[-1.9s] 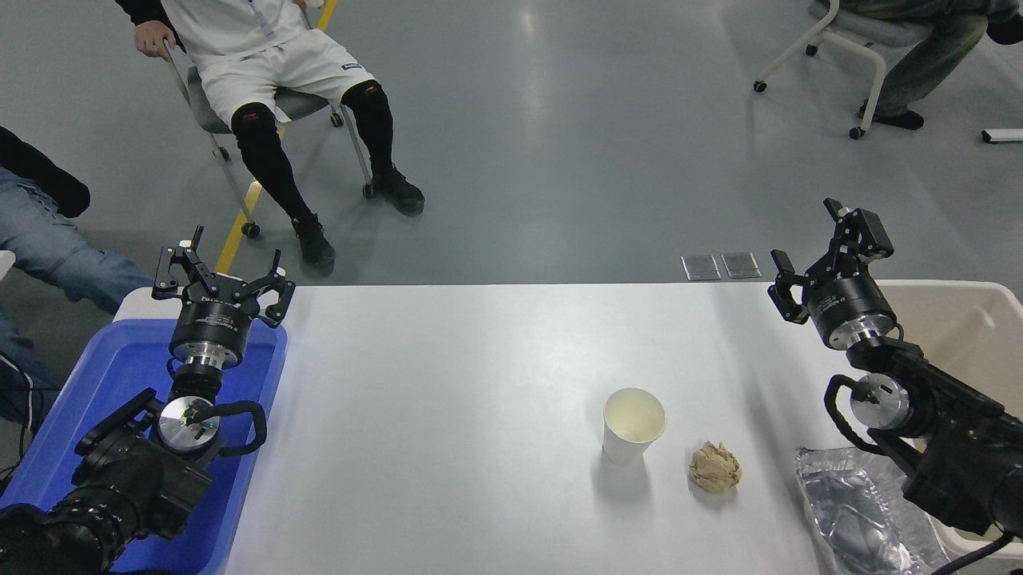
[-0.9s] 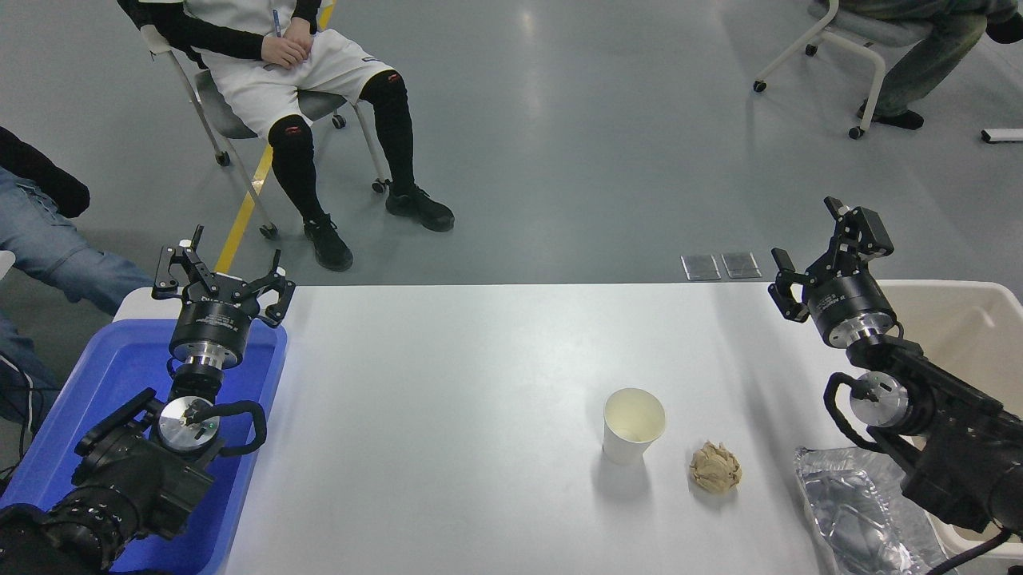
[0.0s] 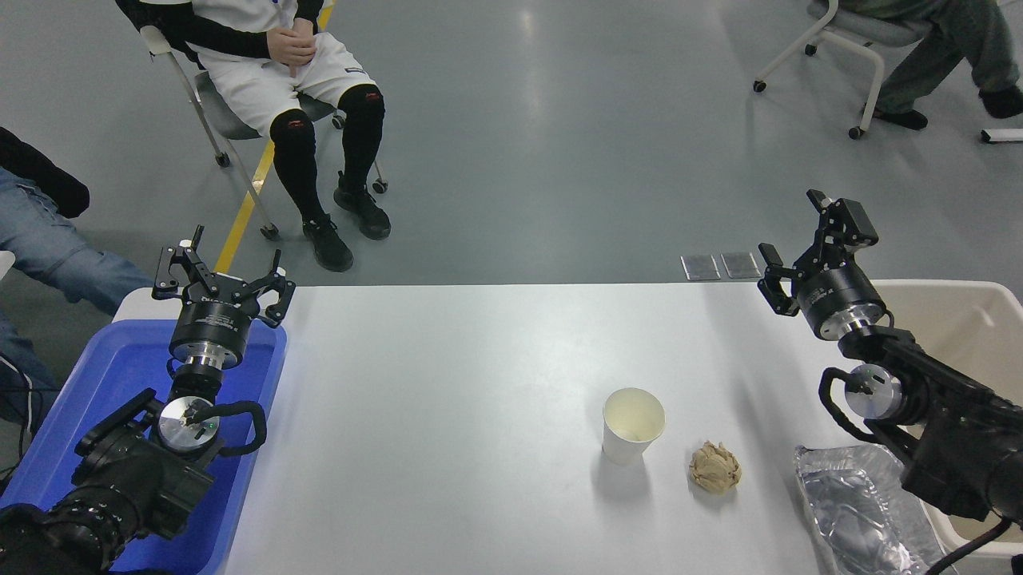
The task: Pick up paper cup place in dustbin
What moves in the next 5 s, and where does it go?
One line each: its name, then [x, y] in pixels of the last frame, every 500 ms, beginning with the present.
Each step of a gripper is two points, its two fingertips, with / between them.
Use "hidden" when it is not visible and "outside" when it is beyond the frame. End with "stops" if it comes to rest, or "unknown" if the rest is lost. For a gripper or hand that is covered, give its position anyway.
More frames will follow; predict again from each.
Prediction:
robot's right gripper: [795, 200]/[755, 250] [754, 224]/[747, 278] [732, 234]/[751, 282] [716, 272]/[764, 302] [685, 242]/[749, 238] [676, 231]/[744, 214] [667, 292]/[730, 274] [605, 335]/[665, 332] [593, 353]/[651, 360] [610, 397]/[665, 391] [608, 408]/[661, 404]

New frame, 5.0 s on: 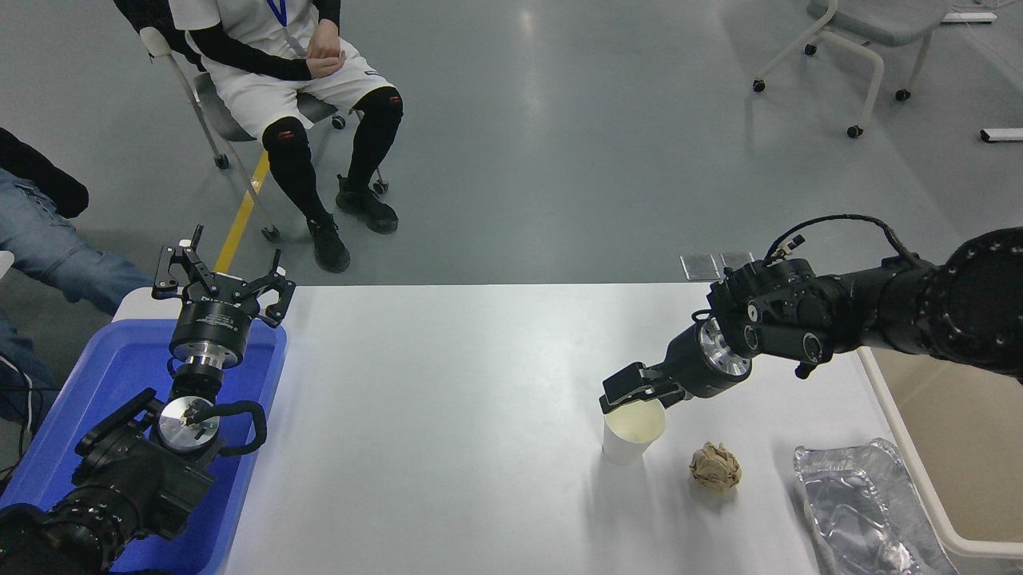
white paper cup: [631, 425] [631, 425] [638, 423] [667, 406] [702, 300] [710, 174] [756, 140] [840, 133] [964, 176] [1011, 281] [1018, 325]
robot's right gripper: [608, 408]/[661, 404] [629, 406]/[669, 397] [661, 415]/[661, 415] [689, 401]/[689, 401] [725, 310]/[725, 310] [736, 172]/[736, 172] [766, 117]/[766, 117] [888, 121]/[888, 121] outside outside outside

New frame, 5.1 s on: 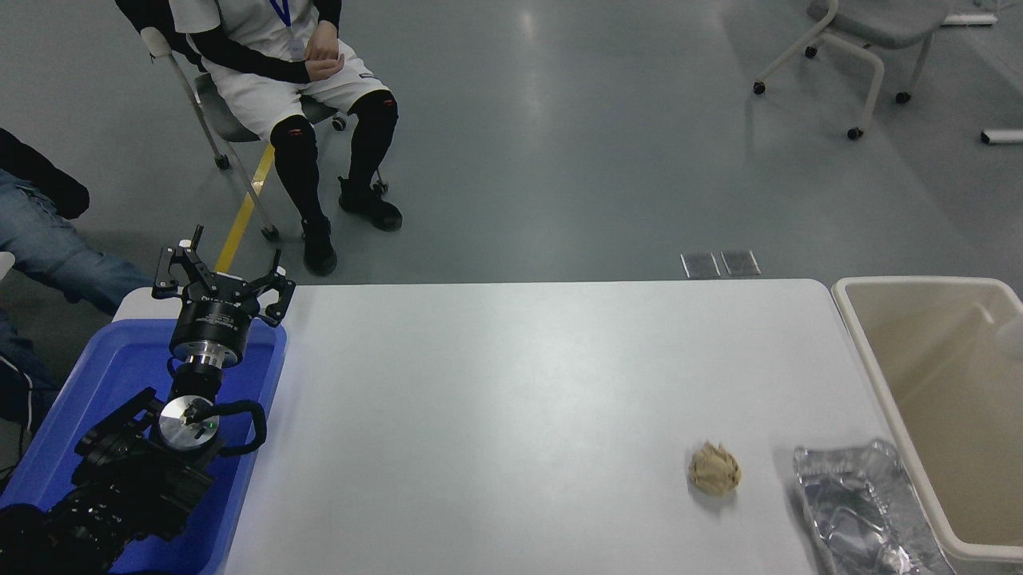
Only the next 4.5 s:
white paper cup: [1018, 331] [1017, 369] [1008, 405] hidden hidden hidden hidden hidden hidden hidden
robot's right gripper: outside outside outside outside [1021, 342]/outside [974, 350]/outside [943, 332]/[1020, 351] [920, 323]/[1005, 338] [845, 277]/[925, 288] [799, 249]/[876, 252]

